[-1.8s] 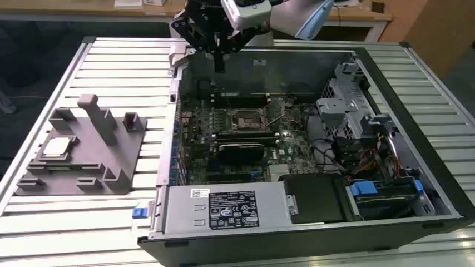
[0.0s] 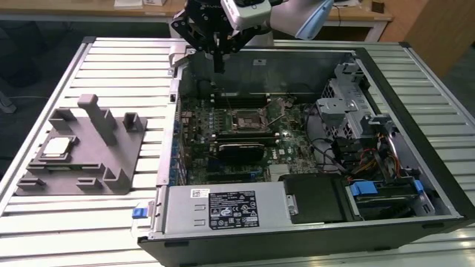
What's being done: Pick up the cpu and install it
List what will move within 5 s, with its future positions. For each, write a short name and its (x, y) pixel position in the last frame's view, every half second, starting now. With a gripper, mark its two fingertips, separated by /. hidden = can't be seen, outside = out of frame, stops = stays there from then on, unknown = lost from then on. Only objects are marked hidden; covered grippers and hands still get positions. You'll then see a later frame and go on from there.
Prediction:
gripper: (219, 70)/(218, 70) (219, 70)/(218, 70) (216, 70)/(216, 70) (212, 70)/(211, 70) (209, 70)/(209, 70) (207, 70)/(207, 70) (206, 70)/(206, 70) (205, 70)/(204, 70) (203, 70)/(203, 70) (196, 70)/(196, 70) (193, 70)/(192, 70)

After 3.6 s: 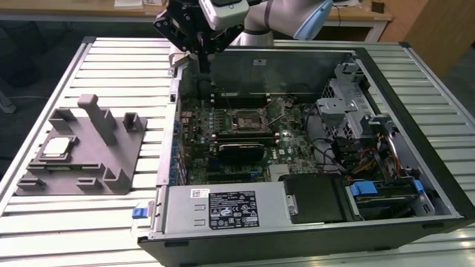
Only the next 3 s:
gripper: (204, 70)/(204, 70) (201, 70)/(200, 70) (195, 70)/(195, 70) (192, 70)/(192, 70) (189, 70)/(188, 70) (186, 70)/(185, 70) (184, 70)/(183, 70)

